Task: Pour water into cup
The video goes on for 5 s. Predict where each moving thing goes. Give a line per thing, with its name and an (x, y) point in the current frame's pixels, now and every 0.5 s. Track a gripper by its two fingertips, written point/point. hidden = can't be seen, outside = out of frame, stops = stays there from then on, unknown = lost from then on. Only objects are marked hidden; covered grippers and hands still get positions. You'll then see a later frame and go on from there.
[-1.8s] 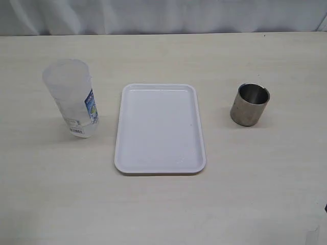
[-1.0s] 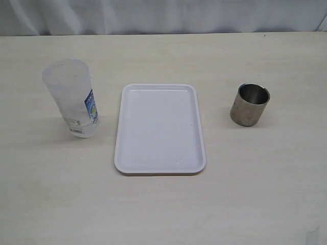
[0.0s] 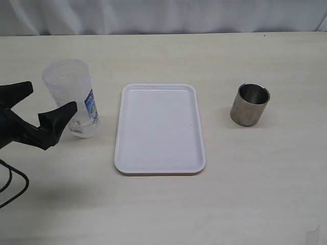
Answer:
robot's left gripper: (31, 83)/(74, 103) (52, 87)/(89, 105) (62, 80)/(97, 97) (63, 77)/(98, 95) (67, 73)/(101, 93) (73, 77)/(97, 92) stops
robot's right gripper: outside outside outside outside outside outside outside (322, 74)/outside (250, 102)/(292, 91) (243, 99)/(289, 89) (229, 107)/(270, 95)

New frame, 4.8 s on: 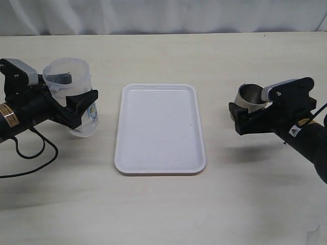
clear plastic tumbler: (74, 98) (74, 98) (74, 98) (74, 99) (74, 99) (74, 99) (74, 99) (74, 99) (74, 98) (75, 97) (82, 66)
steel cup: (250, 105) (249, 105) (249, 105) (248, 105) (248, 105) (248, 105) (249, 104) (250, 103) (248, 102) (232, 96) (222, 99)
robot's left gripper: (74, 77)/(98, 93) (74, 77)/(98, 93) (75, 78)/(99, 93) (75, 78)/(99, 93) (75, 78)/(99, 93) (75, 78)/(99, 93) (75, 78)/(99, 93) (75, 78)/(99, 93) (75, 78)/(99, 93) (75, 78)/(99, 93) (80, 49)/(104, 64)
robot's right gripper: (231, 104)/(272, 91) (232, 109)/(272, 99) (225, 106)/(263, 96) (223, 105)/(261, 95) (222, 102)/(260, 92) (219, 103)/(257, 92) (223, 102)/(261, 92) (222, 102)/(260, 92) (232, 99)/(259, 93) (209, 97)/(233, 86) (201, 102)/(222, 90)

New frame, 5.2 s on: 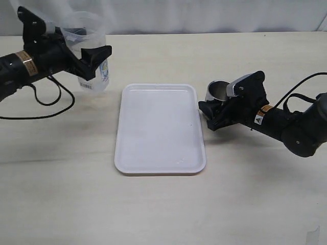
clear plastic tumbler: (88, 53) (136, 29) (169, 41) (185, 53) (187, 58) (188, 59) (191, 60) (193, 61) (194, 60) (194, 58) (195, 56)
steel cup: (219, 101) (215, 104) (212, 106) (210, 105) stops
robot's left gripper: (88, 34)/(111, 50) (137, 6)/(159, 28) (176, 24)/(195, 48) (200, 39)/(211, 70) (200, 39)/(208, 72) (208, 41)/(210, 76) (210, 42)/(207, 76) (211, 42)/(205, 76) (213, 42)/(204, 74) (214, 42)/(203, 73) (215, 42)/(203, 71)
robot's right gripper: (199, 103)/(220, 91) (194, 108)/(214, 94) (193, 109)/(212, 94) (190, 112)/(208, 96) (188, 110)/(206, 93) (188, 110)/(206, 92) (188, 110)/(206, 92) (188, 110)/(206, 92) (188, 110)/(205, 93) stops

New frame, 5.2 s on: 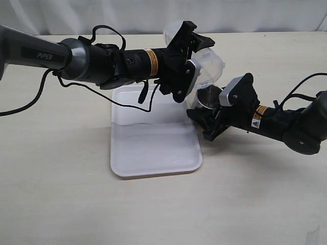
clear plastic tumbler: (195, 56) (197, 54) (197, 52) (197, 50) (197, 50) (197, 51) (194, 51) (189, 51) (171, 48) (94, 33) (48, 28)
robot's left gripper: (216, 41)/(204, 70) (218, 38)/(205, 68) (219, 39)/(204, 67) (220, 40)/(204, 66) (220, 40)/(204, 66) (220, 40)/(204, 66) (214, 43)/(201, 72) (208, 42)/(205, 75) (175, 22)/(195, 47) (77, 5)/(104, 8) (31, 14)/(59, 15)

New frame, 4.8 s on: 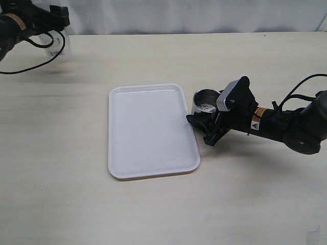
clear plastic tumbler: (49, 23) (47, 34) (46, 45) (46, 45) (45, 45) stops
steel cup: (206, 109) (206, 109) (206, 109) (206, 109) (206, 109) (206, 109) (207, 107) (208, 94) (173, 84) (148, 88) (145, 98)
robot's left gripper: (42, 5)/(70, 7) (32, 17)/(59, 20) (37, 29)/(64, 33) (37, 28)/(64, 33) (34, 34)/(68, 40) (33, 37)/(70, 46) (27, 32)/(65, 41) (15, 40)/(57, 49) outside/(43, 51) outside/(43, 50) outside/(41, 48)
robot's right gripper: (186, 117)/(202, 97) (186, 117)/(202, 97) (186, 117)/(202, 97) (186, 117)/(202, 97) (187, 117)/(202, 97) (186, 117)/(202, 97) (187, 116)/(203, 96) (187, 98)/(205, 81) (155, 95)/(173, 75) (124, 92)/(142, 73) (126, 106)/(143, 89)

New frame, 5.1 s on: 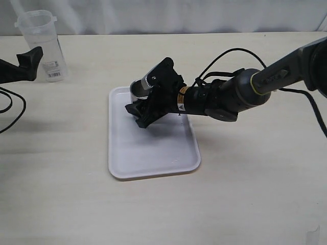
robot's left gripper: outside/(41, 48) outside/(41, 48) outside/(41, 48) outside/(41, 48) outside/(39, 44) outside/(3, 12) outside outside stops
robot's right gripper: (126, 106)/(143, 89) (126, 106)/(143, 88) (122, 106)/(146, 83) (122, 84)/(148, 60) (136, 30)/(149, 20) outside outside outside stops

